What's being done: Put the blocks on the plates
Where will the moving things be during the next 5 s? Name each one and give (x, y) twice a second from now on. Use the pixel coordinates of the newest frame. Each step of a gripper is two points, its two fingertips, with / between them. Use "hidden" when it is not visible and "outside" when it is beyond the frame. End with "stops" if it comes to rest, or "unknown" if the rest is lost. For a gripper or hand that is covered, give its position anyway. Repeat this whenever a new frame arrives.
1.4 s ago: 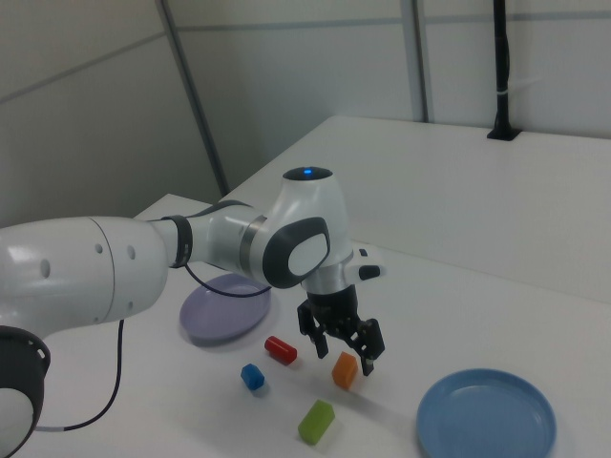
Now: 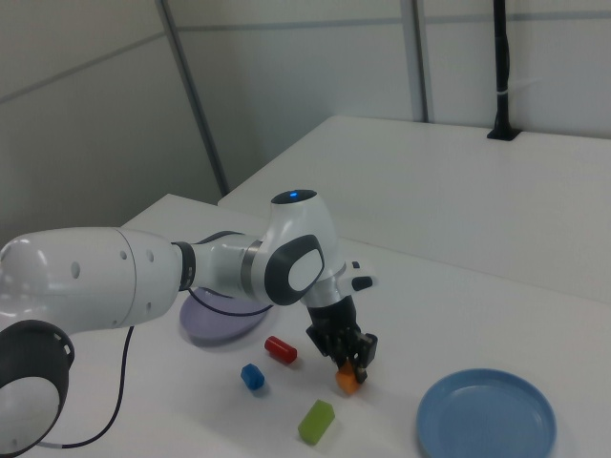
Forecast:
orange block: (349, 377) (395, 393) (441, 409) (487, 426) stops
green block: (316, 422) (316, 422) (316, 422) (316, 422) (316, 422) (316, 422) (317, 422) (317, 422) (359, 410) (413, 395) (451, 388)
gripper: (362, 380)/(348, 375) (451, 382)/(435, 375) (505, 436)/(488, 427) (506, 418)/(472, 398) (441, 384)/(397, 359) (354, 403)/(314, 382) (336, 430)/(299, 413) (326, 430)/(311, 423) (397, 376)/(382, 368) (447, 395)/(432, 387) (469, 393)/(442, 377)

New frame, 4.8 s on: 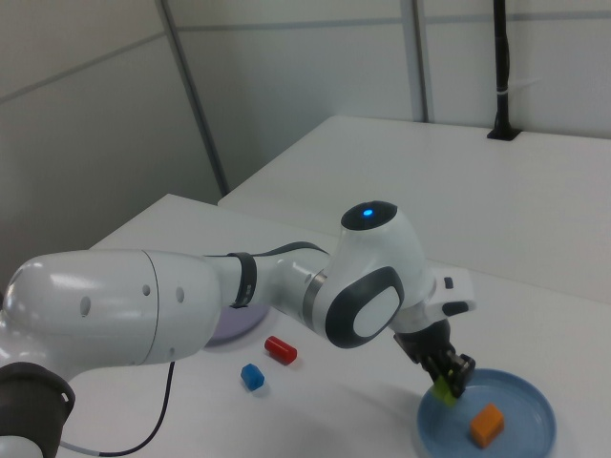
green block: (448, 385) (457, 392) (467, 399) stops
red cylindrical block: (281, 349) (281, 349) (281, 349) (281, 349) (281, 349) (281, 349) (279, 347) (262, 334) (242, 319) (225, 308) (222, 313)
gripper: (459, 393)/(442, 383) (473, 391)/(431, 367) (389, 362)/(348, 343) (320, 353)/(282, 338) (292, 351)/(256, 338) (292, 352)/(256, 339) (294, 353)/(263, 340) (296, 350)/(271, 340) (268, 311)/(245, 301) (236, 321)/(215, 313) (234, 314)/(207, 302)

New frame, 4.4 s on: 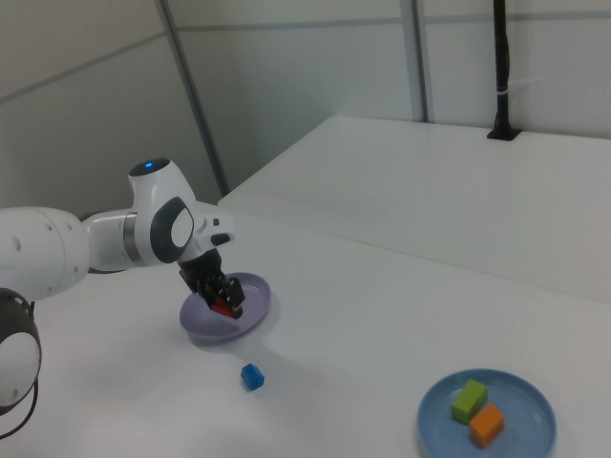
red cylindrical block: (225, 307) (223, 312) (221, 318) (219, 322) hidden hidden hidden hidden (216, 323) stops
blue block: (252, 377) (252, 377) (252, 377) (252, 377) (252, 377) (252, 377) (252, 374) (252, 359) (251, 344) (241, 320) (234, 300)
gripper: (238, 316)/(217, 308) (233, 318)/(209, 307) (249, 322)/(224, 308) (268, 363)/(244, 348) (271, 373)/(244, 358) (264, 376)/(240, 360) (260, 387)/(238, 368) (262, 385)/(244, 369) (260, 370)/(251, 362) (264, 311)/(253, 303) (240, 312)/(229, 304)

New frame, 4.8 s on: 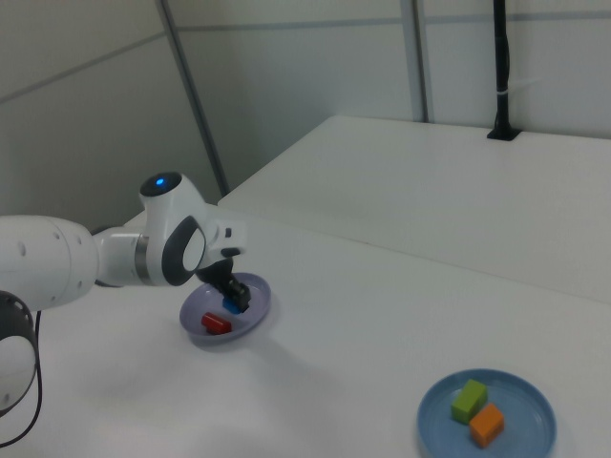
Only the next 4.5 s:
gripper: (244, 308)/(233, 300) (248, 303)/(231, 290) (256, 295)/(229, 275) (293, 297)/(266, 280) (278, 289)/(247, 273) (292, 277)/(254, 260) (299, 274)/(258, 257) stops

